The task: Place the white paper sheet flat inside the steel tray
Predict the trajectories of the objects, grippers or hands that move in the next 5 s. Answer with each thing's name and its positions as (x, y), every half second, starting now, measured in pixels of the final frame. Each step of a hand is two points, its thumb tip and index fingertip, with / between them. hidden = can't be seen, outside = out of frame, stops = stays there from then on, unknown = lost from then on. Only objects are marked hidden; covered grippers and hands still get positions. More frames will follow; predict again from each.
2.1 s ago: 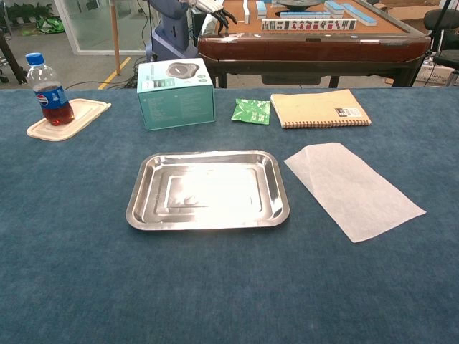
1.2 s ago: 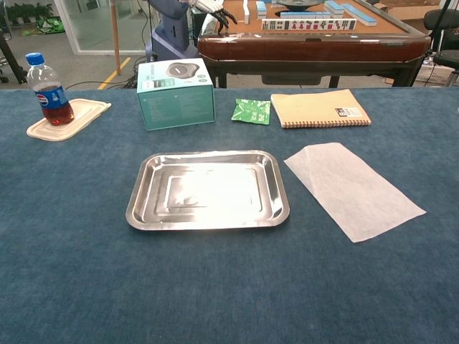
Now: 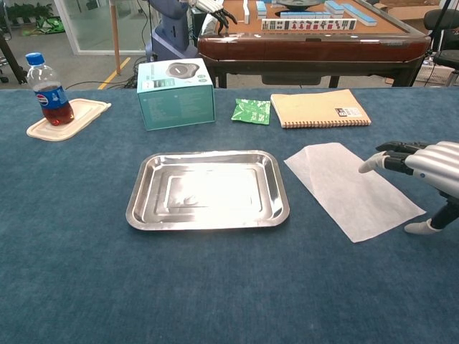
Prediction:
white paper sheet: (350, 189) (350, 189) (350, 189) (350, 188) (340, 179) (326, 160) (320, 145) (316, 135) (292, 119) (256, 108) (206, 122)
silver robot hand: (405, 229)/(359, 171) (405, 224)/(364, 164) (409, 222)/(367, 165) (409, 219)/(368, 162) (399, 204)/(368, 163) (384, 179)/(369, 162) (378, 153)/(376, 148) (375, 126)/(374, 122) (331, 86)/(330, 81) (268, 55)/(266, 49) (215, 56)/(215, 51)

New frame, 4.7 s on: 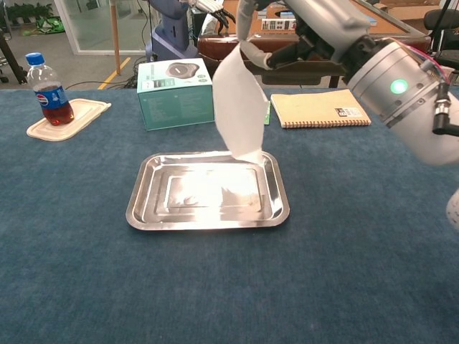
white paper sheet: (240, 106) (183, 132) (150, 153) (178, 159) (199, 170) (204, 175) (207, 184) (215, 191) stops
silver robot hand: (242, 45)/(241, 39) (197, 64)/(198, 58) (181, 88)/(182, 83) (231, 121)/(231, 117) (263, 141)/(261, 137) (268, 157)/(265, 153) (277, 172)/(274, 170) (285, 170)/(264, 162) (290, 154)/(257, 125) (284, 114)/(245, 111) (263, 125)/(231, 138)

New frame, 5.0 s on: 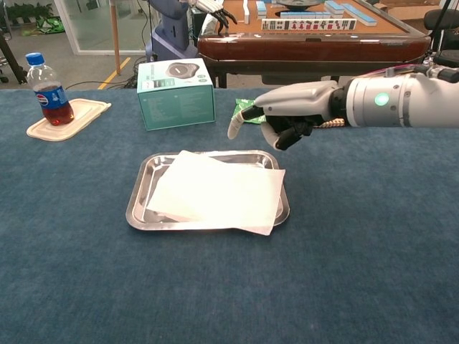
silver robot hand: (263, 125)/(231, 138) (246, 138)/(221, 154) (234, 153)/(212, 169) (223, 157)/(202, 172) (207, 165)/(187, 183) (234, 174)/(211, 193) (256, 181)/(230, 200) (257, 178)/(233, 197) (248, 177)/(225, 195) (250, 178)/(226, 197) (229, 163)/(205, 181)

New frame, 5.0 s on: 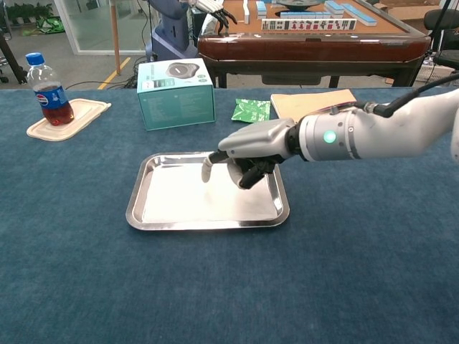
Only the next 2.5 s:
silver robot hand: (229, 163)/(205, 181) (204, 177)/(180, 197) (199, 179)/(176, 198) (240, 129)/(209, 143) (345, 79)/(318, 73) outside

